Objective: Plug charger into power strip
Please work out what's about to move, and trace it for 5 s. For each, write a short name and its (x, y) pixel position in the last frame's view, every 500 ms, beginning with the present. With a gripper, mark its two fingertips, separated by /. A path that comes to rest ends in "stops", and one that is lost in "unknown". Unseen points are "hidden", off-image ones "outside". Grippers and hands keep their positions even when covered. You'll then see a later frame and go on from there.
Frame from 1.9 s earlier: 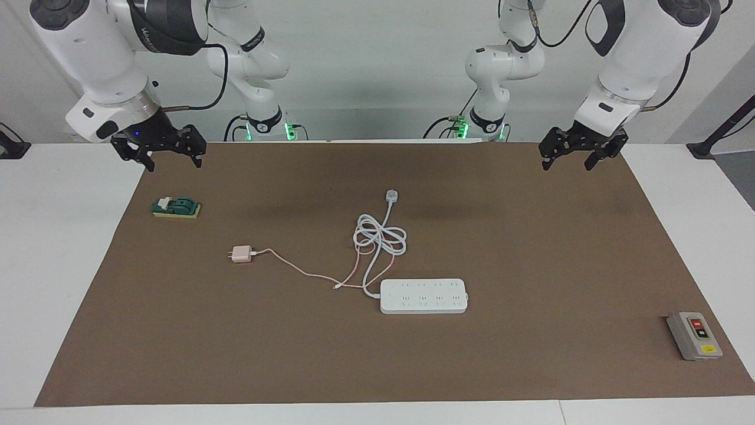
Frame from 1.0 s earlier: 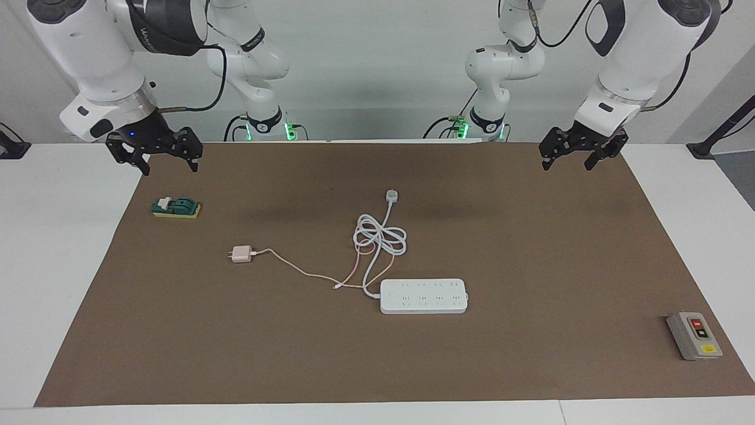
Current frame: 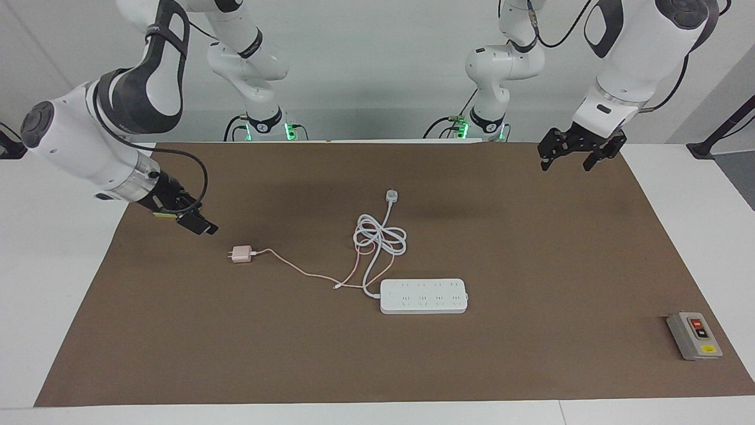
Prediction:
pink charger with cable: (241, 254) (241, 254) (241, 254) (241, 254) (241, 254) (241, 256) (253, 260) (309, 255) (355, 253) (390, 244) (403, 243)
robot's left gripper: (546, 168)/(585, 168) (540, 185)/(578, 184) (510, 208)/(546, 210) (512, 214)/(548, 224) (498, 215)/(530, 218) (476, 212)/(503, 213) (472, 221)/(487, 227) (463, 233)/(470, 246) (447, 234)/(447, 250) (429, 229)/(429, 250) (422, 230)/(423, 252)
robot's right gripper: (200, 209)/(215, 231) (218, 231)/(222, 259) (229, 242)/(229, 270) (238, 245)/(238, 273) (242, 247)/(242, 272) (245, 252)/(245, 266) (258, 255)/(258, 270) (312, 249)/(313, 266) (358, 248)/(358, 264) (393, 239)/(395, 255) (404, 237)/(406, 253)

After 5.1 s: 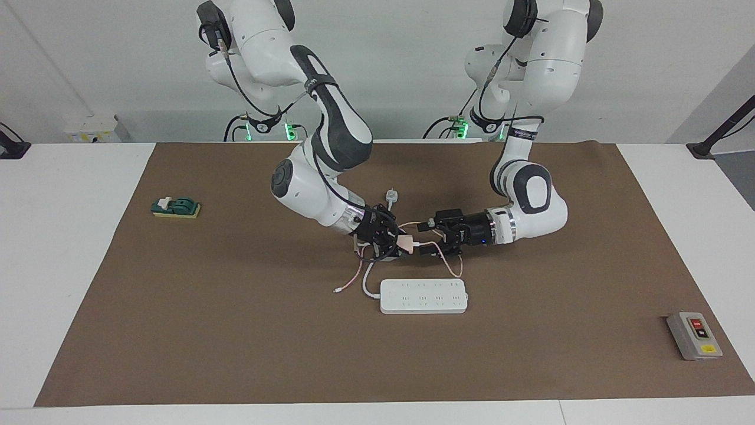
pink charger with cable: (405, 243) (405, 243) (405, 243) (405, 243) (405, 244) (405, 245) (404, 246) (405, 246) (446, 240) (503, 230) (512, 235)
robot's left gripper: (419, 229)/(421, 252) (412, 230)/(414, 252) (412, 235)/(411, 256) (405, 232)/(403, 252) (403, 234)/(402, 251) (402, 238)/(401, 250) (401, 243)/(401, 249) (401, 244)/(401, 249) (431, 240)/(433, 247) (514, 223)/(518, 231) (505, 229)/(513, 238)
robot's right gripper: (404, 238)/(405, 254) (404, 238)/(405, 254) (404, 238)/(405, 254) (404, 238)/(405, 254) (404, 238)/(405, 254) (403, 239)/(405, 255) (403, 239)/(404, 255) (400, 231)/(400, 263) (355, 242)/(350, 278) (295, 229)/(295, 261) (226, 223)/(256, 233)

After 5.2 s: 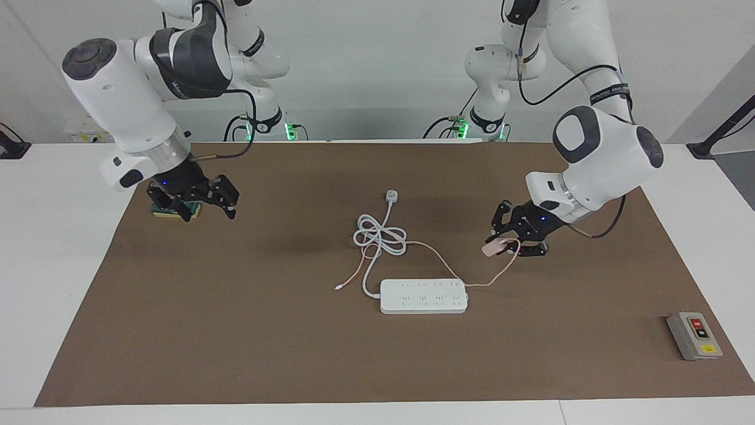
pink charger with cable: (494, 247) (506, 267) (467, 268) (458, 267) (464, 269) (465, 269) (461, 271) (457, 273) stops
robot's left gripper: (491, 242)/(499, 251) (505, 266)/(512, 276) (469, 268)/(473, 278) (457, 264)/(460, 273) (467, 268)/(470, 277) (468, 269)/(471, 278) (463, 271)/(466, 280) (458, 272)/(461, 282) stops
robot's right gripper: (191, 218)/(232, 216) (171, 156)/(215, 154) (167, 156)/(212, 154) (168, 147)/(212, 145) stops

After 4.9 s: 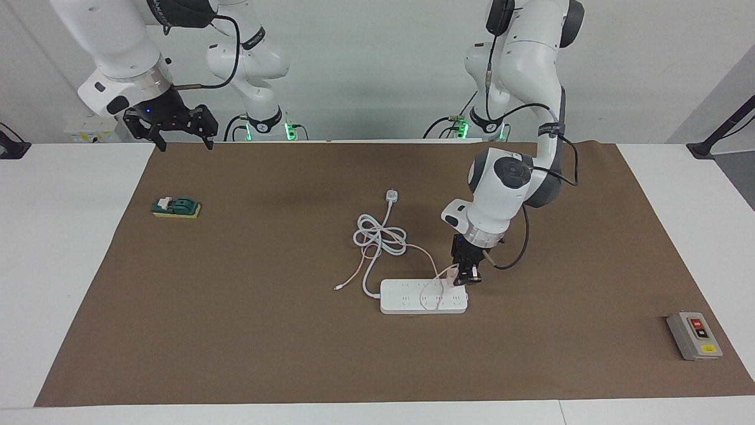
robot's left gripper: (454, 275)/(457, 284) (454, 276)/(457, 285) (454, 277)/(456, 286) (454, 277)/(456, 286) (454, 277)/(457, 287) (455, 278)/(457, 288) (454, 278)/(456, 288) (454, 278)/(457, 288) (454, 278)/(456, 289) (449, 271)/(456, 303) (457, 258)/(466, 291)

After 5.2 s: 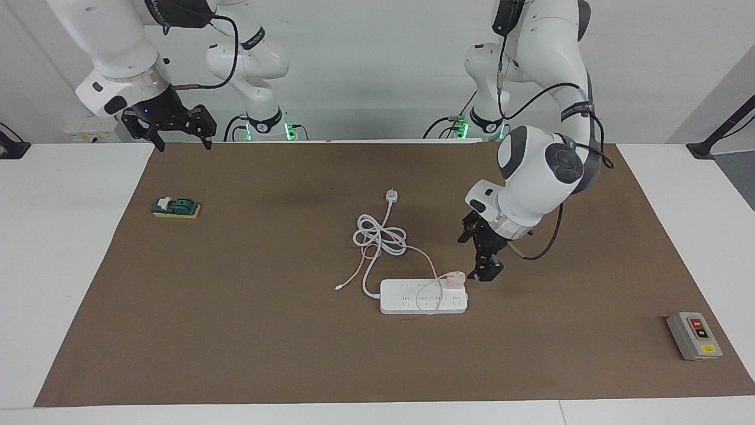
robot's left gripper: (462, 244)/(472, 277) (497, 219)/(518, 251) (541, 214)/(576, 238) (547, 215)/(588, 226) (547, 218)/(587, 223) (550, 217)/(588, 220) (553, 210)/(591, 212) (552, 203)/(590, 205) (550, 199)/(589, 200) stops

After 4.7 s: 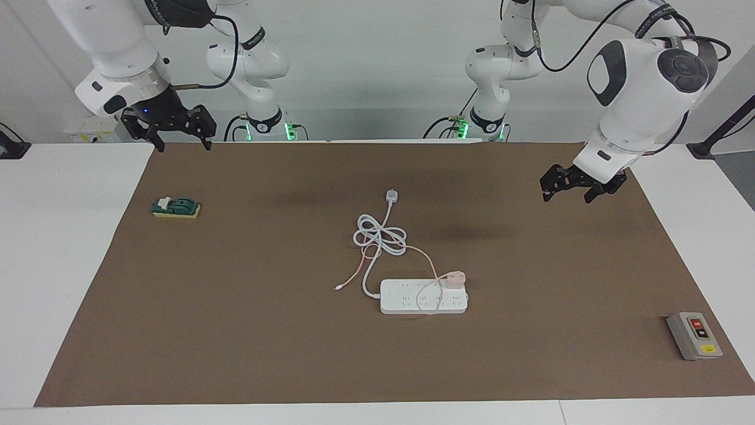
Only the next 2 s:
robot's left gripper: (548, 198)/(586, 199) (549, 198)/(587, 199) (547, 195)/(585, 195) (541, 190)/(579, 191) (541, 177)/(580, 177)

